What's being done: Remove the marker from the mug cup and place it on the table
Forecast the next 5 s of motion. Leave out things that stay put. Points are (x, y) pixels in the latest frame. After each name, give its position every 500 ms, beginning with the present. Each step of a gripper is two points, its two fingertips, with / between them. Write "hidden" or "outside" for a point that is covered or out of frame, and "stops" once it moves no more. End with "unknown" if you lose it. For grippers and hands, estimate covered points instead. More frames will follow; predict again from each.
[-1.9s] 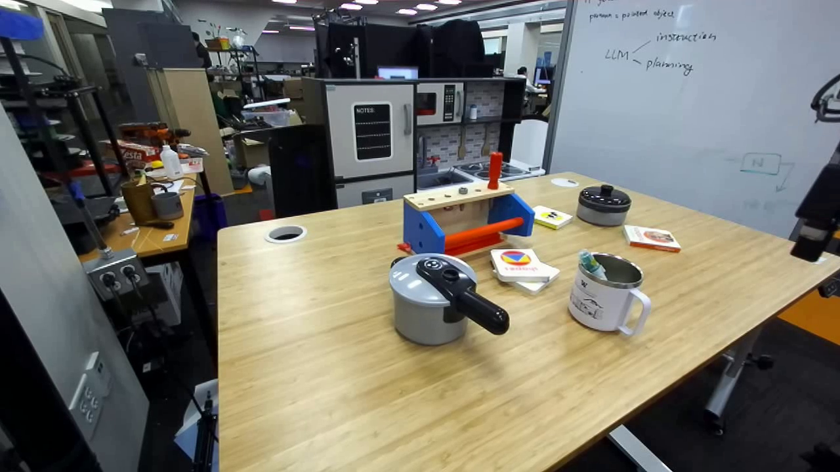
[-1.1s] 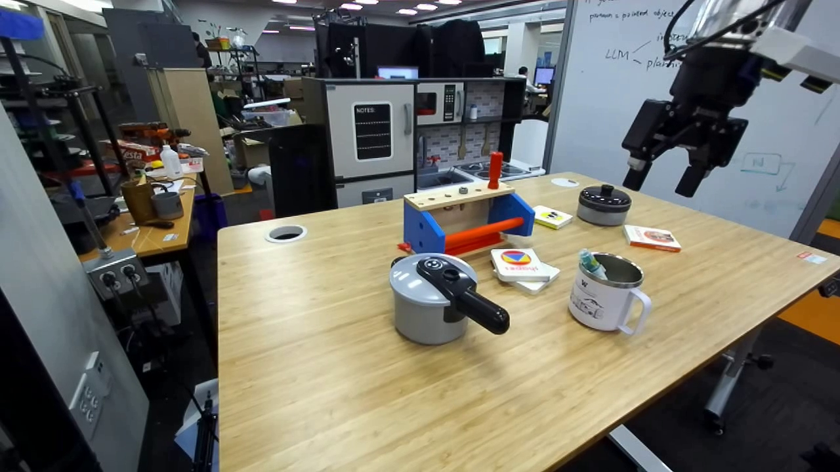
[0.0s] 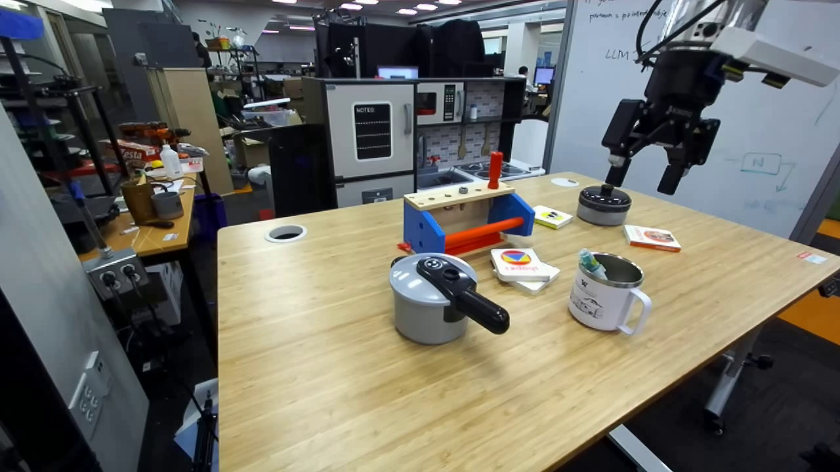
gripper: (661, 192)/(615, 185) (646, 213)/(601, 210) (647, 215)/(602, 214) (647, 227)/(602, 229) (639, 236)/(594, 239) (638, 250)/(593, 255) (631, 250)/(586, 254) (610, 237)/(567, 241) (609, 241)/(566, 247) (613, 250)/(570, 256) (612, 257)/(569, 264)

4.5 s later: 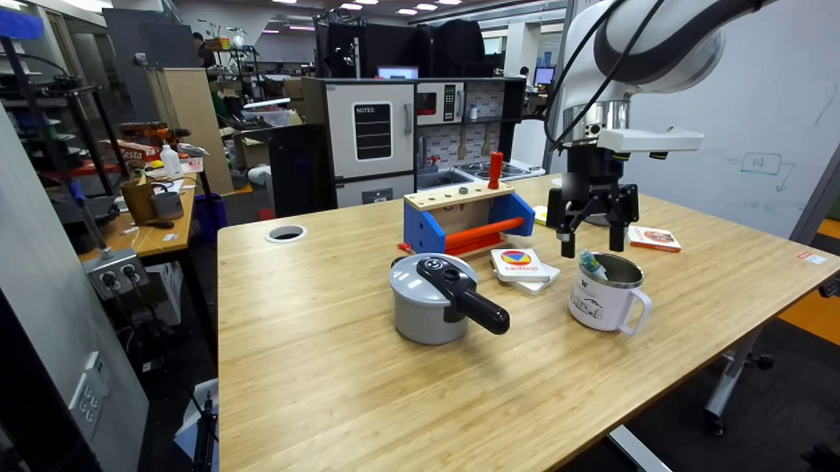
green marker: (602, 285) (602, 285) (602, 285) (604, 285) (604, 285) (603, 282) (601, 279) (602, 256) (606, 220) (615, 211) (619, 217)
gripper: (613, 251)/(570, 257) (612, 257)/(569, 264) (612, 258)/(569, 265) (605, 263)/(575, 268) (594, 261)/(582, 263) (595, 260)/(585, 261) (594, 255)/(584, 256) (597, 231)/(587, 232) (607, 175)/(596, 175) (620, 181)/(608, 181) (625, 187)/(613, 187)

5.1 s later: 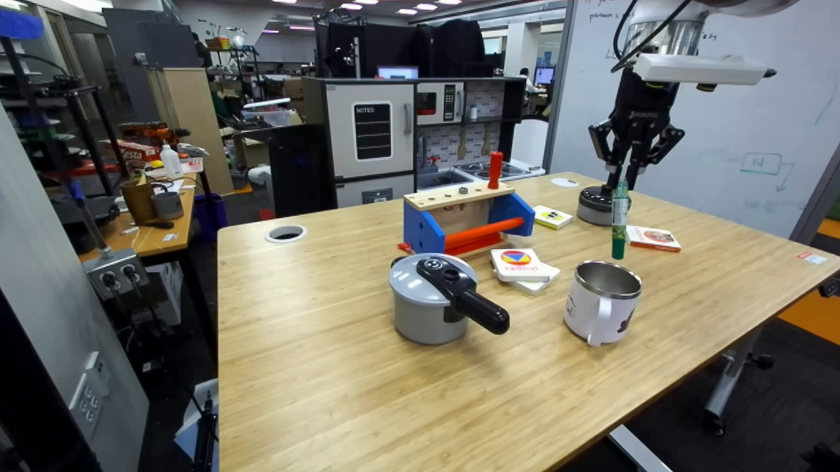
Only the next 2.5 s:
green marker: (619, 218) (623, 231) (615, 229) (605, 227) (593, 252) (592, 252)
gripper: (625, 188)/(613, 187) (630, 200)/(616, 199) (619, 217)/(607, 215) (619, 202)/(602, 200) stops

